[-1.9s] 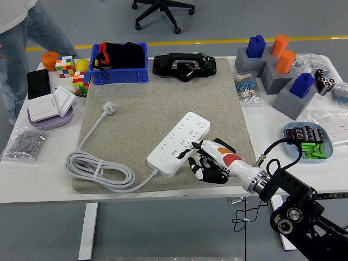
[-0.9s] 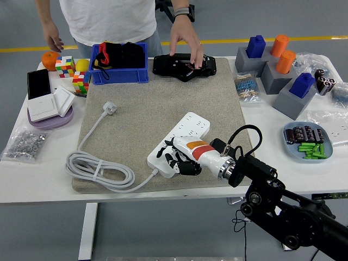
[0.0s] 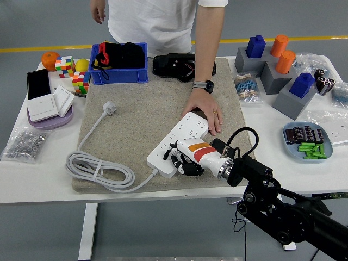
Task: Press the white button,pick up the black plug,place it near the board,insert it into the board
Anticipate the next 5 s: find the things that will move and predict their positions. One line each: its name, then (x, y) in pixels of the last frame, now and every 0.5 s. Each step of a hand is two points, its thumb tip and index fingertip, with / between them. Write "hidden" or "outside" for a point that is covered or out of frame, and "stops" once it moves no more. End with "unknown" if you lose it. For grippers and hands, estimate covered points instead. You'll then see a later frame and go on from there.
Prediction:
white and black robot hand: (172, 157)/(164, 159) (173, 158)/(164, 160) (172, 157)/(163, 159) (167, 146)/(158, 148) (172, 136)/(165, 129) (191, 144)/(192, 117) (204, 158)/(215, 120) (211, 164)/(220, 130) (213, 164)/(217, 135) (214, 161)/(215, 139) (215, 158)/(217, 138)

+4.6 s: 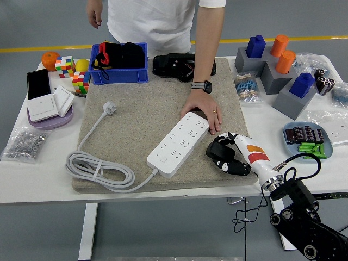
black plug: (220, 152) (223, 149) (210, 134) (197, 129) (195, 127) (198, 129) (199, 132) (201, 132) stops
white and black robot hand: (214, 160)/(214, 140) (216, 157)/(217, 137) (203, 142)/(205, 121) (191, 137)/(192, 115) (188, 135)/(189, 114) (191, 137)/(192, 116) (193, 140)/(194, 119) (194, 140)/(195, 119) stops

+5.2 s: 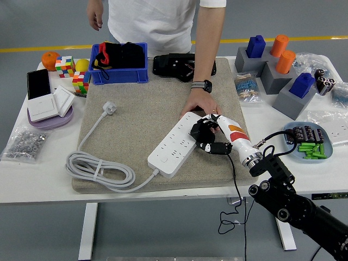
white and black robot hand: (197, 143)/(197, 122) (194, 142)/(195, 120) (197, 140)/(197, 118) (195, 142)/(195, 120) (196, 141)/(196, 119) (194, 142)/(193, 120) (193, 142)/(193, 120) (194, 142)/(193, 121) (193, 142)/(192, 121) (189, 146)/(192, 119) (189, 144)/(192, 116)
human hand on the left: (102, 23)/(98, 30) (96, 23)/(92, 27) (145, 110)/(145, 125) (162, 135)/(160, 154) (164, 139)/(162, 154) stops
human hand on the right: (180, 119)/(214, 132) (184, 108)/(214, 113) (223, 46)/(229, 47) (188, 57)/(200, 58) stops

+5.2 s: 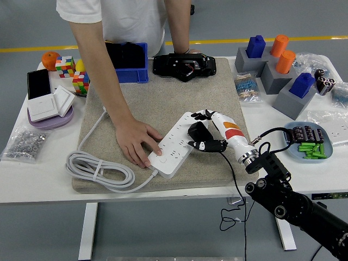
white and black robot hand: (189, 143)/(191, 115) (192, 138)/(192, 116) (192, 138)/(191, 116) (193, 136)/(193, 116) (192, 137)/(191, 117) (191, 140)/(189, 120) (186, 141)/(188, 115) (183, 139)/(190, 105) (198, 137)/(204, 106) (210, 154)/(207, 141) (203, 159)/(204, 140)

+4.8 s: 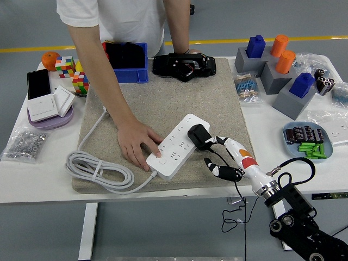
black plug: (200, 137) (200, 137) (196, 134) (197, 133) (197, 132) stops
white and black robot hand: (206, 159)/(205, 142) (200, 159)/(202, 137) (194, 158)/(194, 136) (190, 154)/(191, 132) (189, 150)/(190, 129) (181, 152)/(176, 134) (176, 151)/(171, 133) (184, 134)/(183, 114) (216, 121)/(217, 100) (262, 120)/(267, 100) (299, 121)/(310, 101)
human hand on the left: (164, 141)/(160, 157) (164, 141)/(160, 157) (163, 137)/(158, 155) (167, 132)/(158, 156) (167, 132)/(158, 156) (167, 132)/(158, 156) (168, 132)/(159, 156) (168, 133)/(159, 156) (130, 82)/(127, 99) (76, 7)/(79, 16) outside
human hand on the right: (188, 57)/(200, 58) (188, 57)/(200, 58) (188, 57)/(200, 58) (188, 57)/(200, 58) (188, 57)/(200, 58) (188, 57)/(200, 58) (188, 57)/(200, 58) (188, 57)/(200, 58) (187, 57)/(200, 58) (159, 39)/(171, 40) (117, 13)/(127, 13)

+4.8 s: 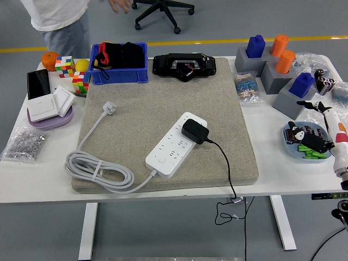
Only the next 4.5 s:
white and black robot hand: (289, 123)/(297, 103) (315, 119)/(328, 100) (335, 111)/(345, 93) (341, 108)/(347, 90) (342, 104)/(347, 87) (343, 103)/(347, 86) (345, 105)/(347, 88) (347, 106)/(347, 89) outside outside

